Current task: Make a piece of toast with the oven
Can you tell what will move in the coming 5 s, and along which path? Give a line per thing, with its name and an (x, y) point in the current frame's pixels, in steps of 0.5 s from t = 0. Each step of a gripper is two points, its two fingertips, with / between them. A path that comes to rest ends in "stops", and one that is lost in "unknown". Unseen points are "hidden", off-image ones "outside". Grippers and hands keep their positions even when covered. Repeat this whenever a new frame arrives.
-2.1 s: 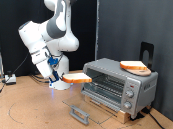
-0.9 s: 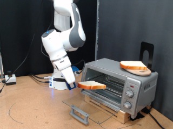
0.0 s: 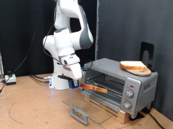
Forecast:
slice of white bread: (94, 88) (95, 87) (100, 83) (100, 84) (100, 84) (101, 83) (103, 81) (96, 84) (97, 84) (97, 83) (102, 81)
black spatula with blue grip block: (77, 84) (78, 83) (81, 81) (83, 80) (82, 80) (84, 79) (87, 77) (78, 78) (77, 78) (76, 78) (82, 77)
gripper: (76, 85)/(73, 84) (76, 85)/(74, 84) (81, 82)/(78, 81) (84, 81)/(81, 80) (82, 82)/(78, 81) (84, 81)/(81, 80) (87, 79)/(84, 78) (77, 80)/(74, 78) (75, 80)/(72, 78) (75, 80)/(72, 78) (82, 79)/(79, 77)

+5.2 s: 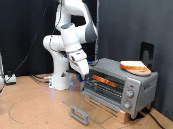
slice of white bread: (104, 81) (105, 81) (103, 83) (103, 83) (105, 81) (102, 81) (95, 88) (92, 91) stops
black spatula with blue grip block: (84, 77) (85, 78) (82, 79) (82, 79) (84, 77) (80, 74) (68, 71) (57, 70) (49, 75) (46, 83) (48, 88)
gripper: (83, 79)/(80, 77) (84, 80)/(81, 78) (80, 81)/(78, 79) (79, 82)/(77, 80) (84, 79)/(81, 78) (79, 76)/(77, 74) (63, 74)/(62, 72) (55, 70)/(55, 68) (44, 76)/(45, 73) (41, 86)/(43, 83) (44, 90)/(45, 86)

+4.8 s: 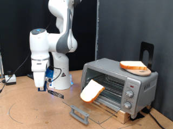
slice of white bread: (92, 91) (92, 91) (92, 91) (95, 90) (100, 88) (106, 88) (107, 88) stops
black spatula with blue grip block: (46, 87) (52, 89) (61, 91) (68, 94) (73, 91) (75, 84) (75, 75) (69, 71) (70, 74) (71, 80) (73, 83)
gripper: (42, 89)/(43, 85) (49, 92)/(49, 88) (59, 94)/(58, 91) (67, 96)/(65, 93) (71, 96)/(69, 94) (74, 87)/(71, 85) (74, 76)/(72, 75) (66, 72)/(66, 70) (68, 76)/(67, 74) (68, 81)/(68, 78) (69, 86)/(69, 83)

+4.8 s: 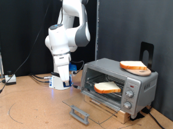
slice of white bread: (107, 88) (109, 87) (111, 87) stops
black spatula with blue grip block: (70, 83) (77, 82) (84, 81) (85, 79) (74, 80) (63, 82) (67, 85) (74, 84) (84, 79) (82, 76) (77, 75)
gripper: (67, 84)/(67, 82) (73, 87)/(72, 84) (82, 84)/(81, 81) (83, 81)/(81, 78) (71, 80)/(71, 77) (60, 84)/(61, 81) (62, 87)/(62, 84) (71, 86)/(70, 83) (82, 82)/(80, 79) (84, 77)/(82, 75) (74, 76)/(73, 73)

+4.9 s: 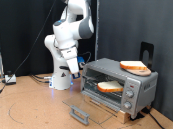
slice of white bread: (110, 87) (110, 87) (110, 87) (110, 87) (110, 85) (110, 83) stops
black spatula with blue grip block: (79, 74) (67, 75) (69, 80) (74, 84) (82, 87) (89, 86) (91, 83) (85, 82) (79, 79) (78, 72) (78, 60)
gripper: (76, 76)/(76, 73) (64, 76)/(65, 74) (63, 80)/(64, 77) (72, 87)/(72, 83) (80, 89)/(79, 85) (86, 88)/(85, 84) (91, 85)/(89, 82) (82, 84)/(82, 81) (73, 82)/(73, 79) (76, 75)/(75, 72) (76, 61)/(74, 59)

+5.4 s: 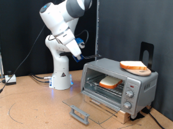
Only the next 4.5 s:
black spatula with blue grip block: (81, 57) (92, 54) (99, 54) (104, 55) (107, 57) (108, 59) stops
gripper: (79, 59)/(77, 56) (93, 56)/(89, 54) (104, 54)/(100, 52) (108, 54)/(104, 52) (108, 60)/(104, 58) (112, 58)/(105, 55) (112, 48)/(104, 46) (105, 52)/(99, 49) (93, 54)/(88, 50) (82, 55)/(78, 53)

